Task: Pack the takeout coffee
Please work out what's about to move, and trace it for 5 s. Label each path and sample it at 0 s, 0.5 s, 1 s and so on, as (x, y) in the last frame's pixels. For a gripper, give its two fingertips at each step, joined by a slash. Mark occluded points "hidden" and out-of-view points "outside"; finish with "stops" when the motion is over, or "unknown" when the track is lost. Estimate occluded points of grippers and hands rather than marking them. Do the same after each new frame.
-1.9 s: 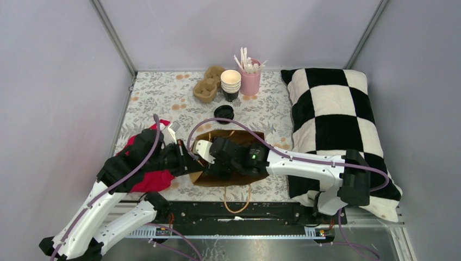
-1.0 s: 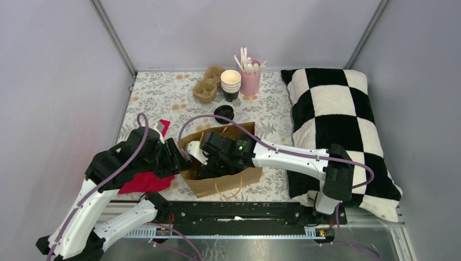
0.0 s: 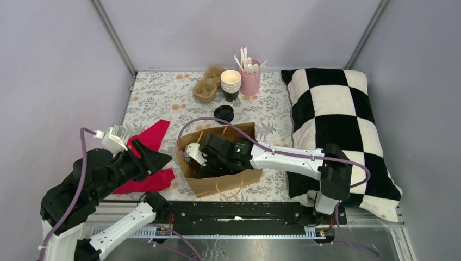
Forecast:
brown paper bag: (220, 159) (218, 159) (213, 158) (213, 157) (213, 157) (216, 156) (226, 154) (236, 147) (244, 143) stops
coffee cup with black lid: hidden hidden hidden hidden hidden (232, 162) (236, 160) hidden (244, 146) stops
robot's left gripper: (162, 161)/(171, 156) (160, 163)/(170, 156) (161, 165)/(169, 159) (161, 165)/(170, 159) (164, 164)/(173, 158) (166, 162)/(175, 155) (168, 158)/(178, 152) (183, 148)/(195, 141) (204, 146)/(209, 144) (207, 145)/(211, 143) (203, 145)/(208, 142)
robot's right gripper: (214, 181)/(217, 163) (211, 180)/(216, 161) (207, 179)/(212, 161) (211, 178)/(217, 157) (211, 173)/(218, 152) (204, 165)/(214, 142) (207, 156)/(220, 132) (207, 159)/(221, 137) (208, 149)/(225, 136) (206, 134)/(221, 134) (208, 117)/(216, 130)

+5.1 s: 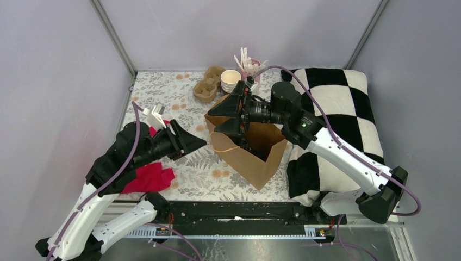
white wrapped straw: (256, 72) (256, 72) (256, 72) (256, 72) (256, 72) (256, 74) (259, 69) (261, 64) (264, 59) (268, 55) (238, 82)
robot's left gripper: (201, 145)/(207, 141) (190, 145)/(199, 140) (179, 143)/(188, 138) (176, 135)/(193, 129) (178, 128)/(199, 126) (180, 126)/(202, 127) (180, 125)/(202, 127) (180, 126)/(201, 126) (180, 127)/(201, 125) (182, 127)/(202, 123) (183, 130)/(196, 122)
robot's right gripper: (209, 112)/(215, 127) (200, 74)/(202, 86) (237, 49)/(253, 55) (264, 60)/(280, 66) (264, 58)/(273, 63) (265, 63)/(268, 65) (267, 61)/(268, 61) (270, 55)/(271, 55) (279, 39)/(279, 39) (293, 39)/(293, 40) (261, 62)/(261, 62)

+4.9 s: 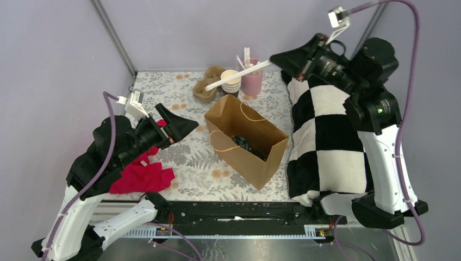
white wrapped straw: (238, 75) (238, 101) (252, 135) (244, 137) (237, 140) hidden hidden hidden hidden hidden hidden
robot's left gripper: (184, 130)/(198, 122) (181, 137)/(191, 127) (192, 136)/(203, 127) (191, 139)/(200, 130) (191, 140)/(200, 131) (190, 142)/(200, 133) (190, 145)/(201, 136) (191, 145)/(204, 137) (195, 143)/(210, 135) stops
robot's right gripper: (270, 57)/(271, 56) (257, 79)/(258, 79) (262, 115)/(262, 115) (242, 124)/(243, 123) (236, 127)/(239, 124) (234, 119)/(250, 108) (260, 52)/(284, 51) (271, 64)/(286, 66) (264, 68)/(275, 70) (264, 65)/(269, 66) (265, 65)/(266, 65)

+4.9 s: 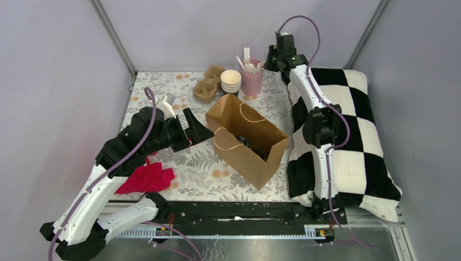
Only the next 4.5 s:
white wrapped straw: (256, 72) (257, 65) (258, 59) (260, 59) (266, 46) (254, 82) (241, 115) (235, 122) hidden hidden
robot's left gripper: (197, 141)/(213, 134) (196, 141)/(212, 134) (195, 141)/(211, 134) (193, 141)/(208, 134) (193, 140)/(208, 133) (190, 141)/(204, 134) (190, 143)/(204, 137) (190, 143)/(204, 136) (190, 143)/(204, 136) (187, 136)/(200, 130)
robot's right gripper: (264, 66)/(266, 67) (266, 61)/(266, 61) (271, 49)/(271, 49) (273, 51)/(273, 51) (289, 36)/(289, 36) (277, 85)/(277, 85) (269, 104)/(269, 104) (250, 109)/(250, 109) (230, 114)/(242, 106) (241, 109)/(262, 94)

